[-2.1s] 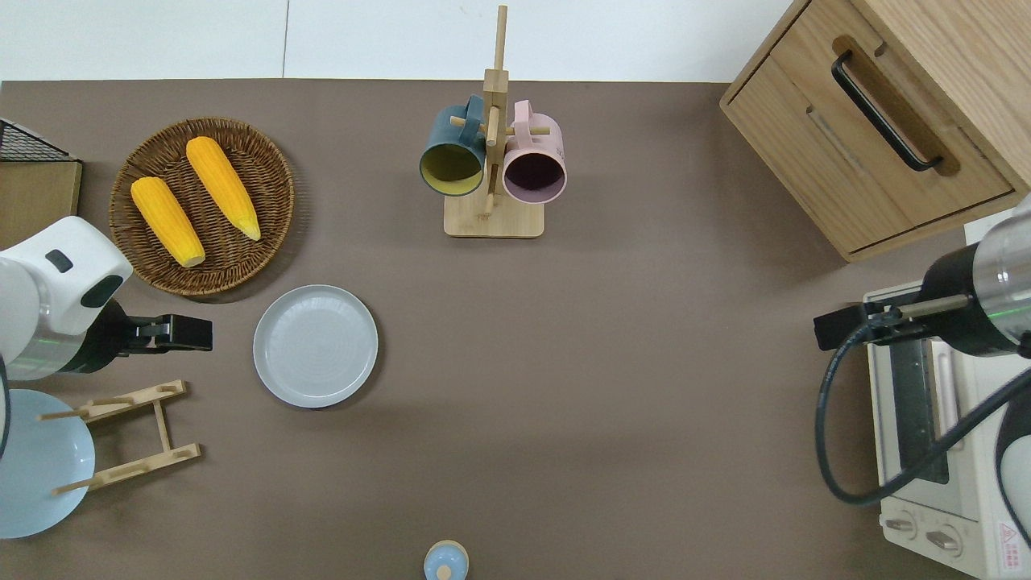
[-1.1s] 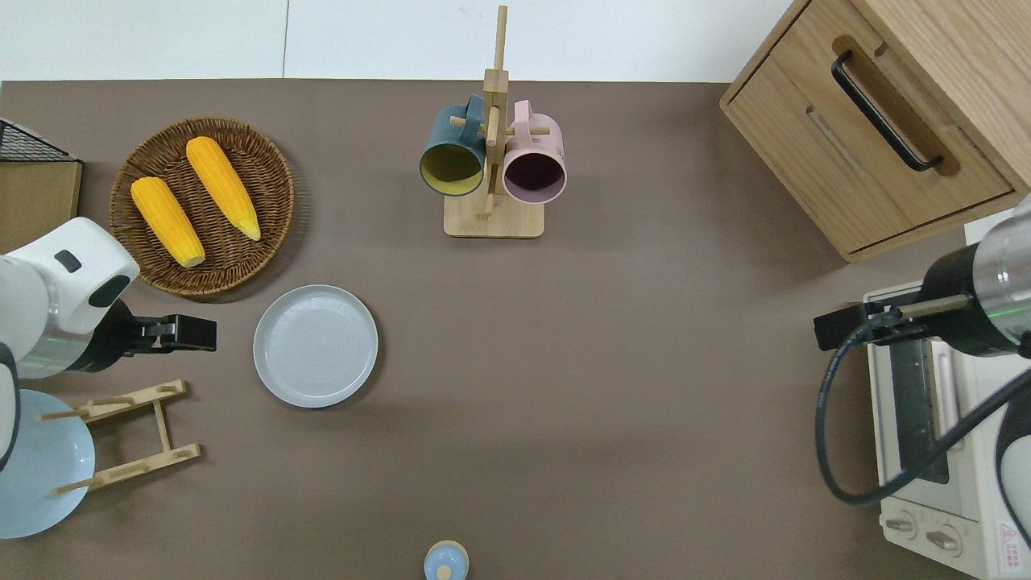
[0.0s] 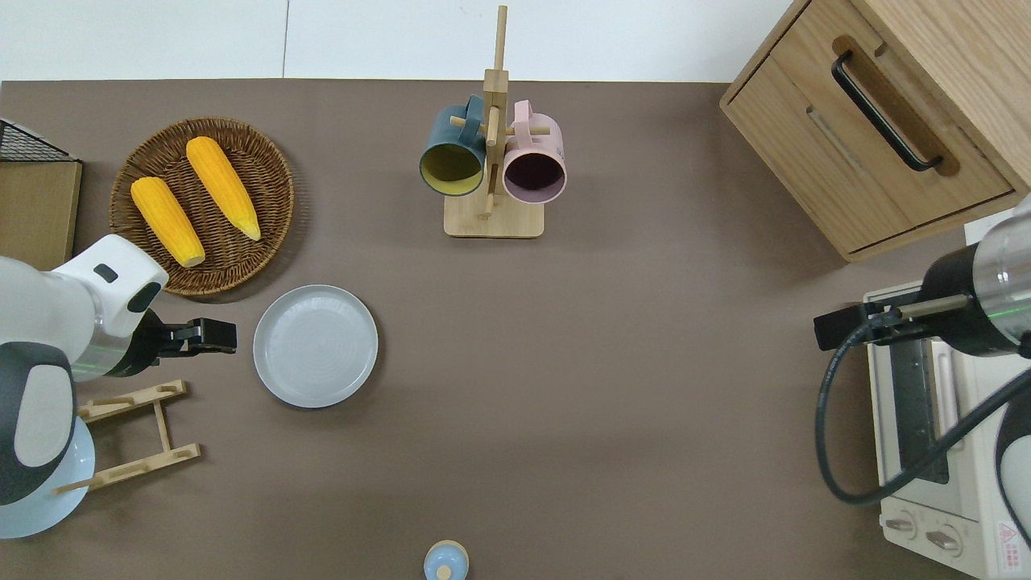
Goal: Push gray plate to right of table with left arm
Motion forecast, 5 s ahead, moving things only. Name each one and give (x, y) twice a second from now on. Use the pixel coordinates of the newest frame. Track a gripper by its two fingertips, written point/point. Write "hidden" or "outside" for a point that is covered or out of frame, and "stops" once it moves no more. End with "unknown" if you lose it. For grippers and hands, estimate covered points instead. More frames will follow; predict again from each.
gray plate: (316, 345) (316, 345) (316, 345) (316, 345) (316, 345) (316, 345) (315, 351) (318, 364) (334, 361) (388, 361) (433, 366)
left gripper: (235, 329)/(235, 348) (260, 337)/(260, 354) (273, 351)/(273, 365) (281, 358)/(283, 371) (286, 360)/(288, 373) (286, 363)/(287, 374) (281, 364)/(283, 375) (278, 362)/(281, 374) (297, 360)/(300, 372) (355, 363)/(359, 375) (402, 370)/(407, 381)

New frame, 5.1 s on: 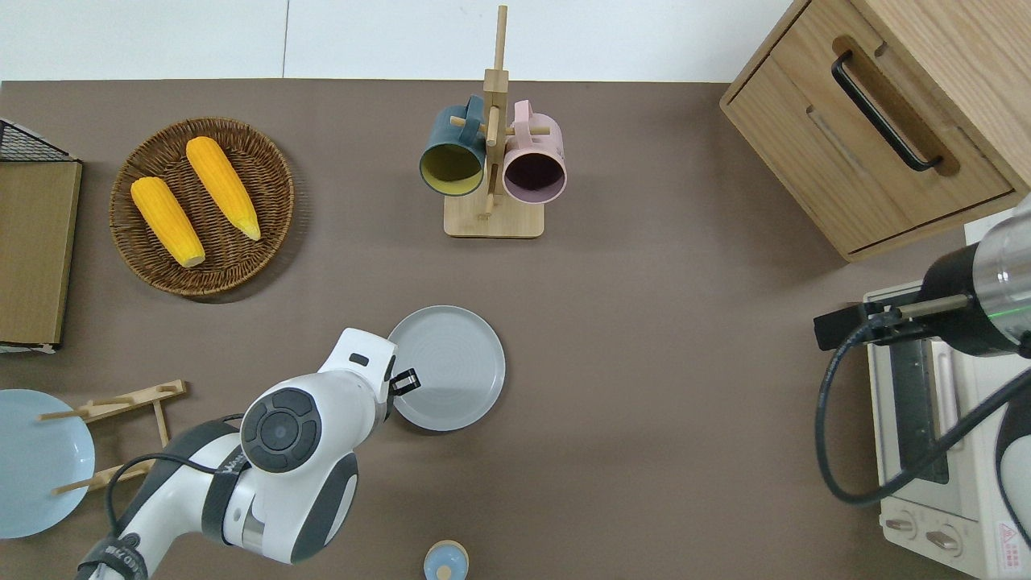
gray plate: (445, 367) (481, 370) (525, 364) (565, 363) (604, 362) (631, 361) (640, 361) stops
left gripper: (414, 372)/(419, 383) (454, 374)/(459, 385) (506, 371)/(512, 382) (543, 374)/(551, 382) (580, 377)/(590, 382) (606, 379)/(617, 382) (614, 379)/(625, 381) (596, 358)/(607, 361) (555, 313)/(564, 321) (513, 268)/(522, 281) (395, 252)/(398, 269)

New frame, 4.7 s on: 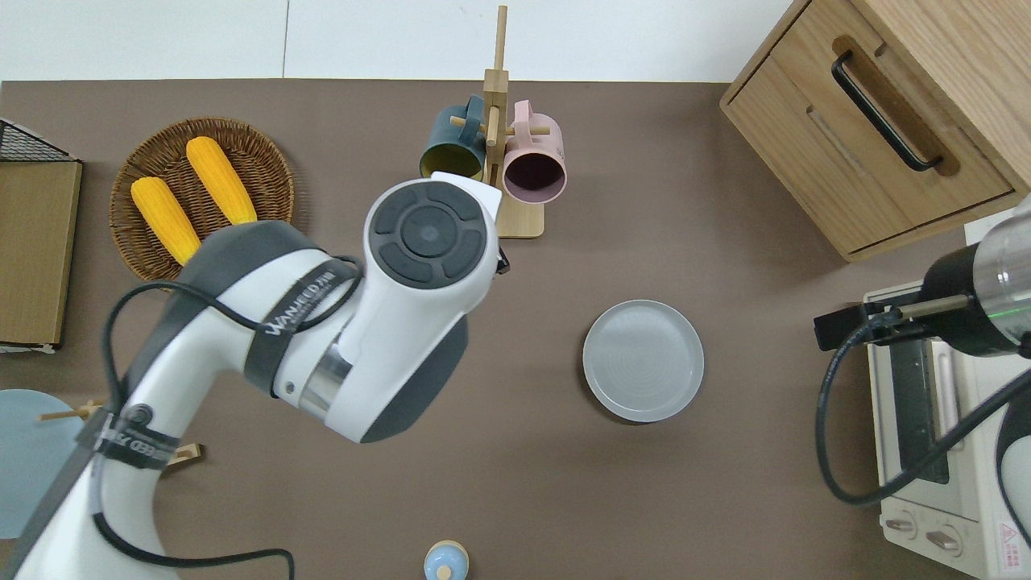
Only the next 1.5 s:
left gripper: (499, 253)/(507, 267) (342, 251)/(343, 269) (224, 267)/(222, 289) (184, 296)/(184, 321)

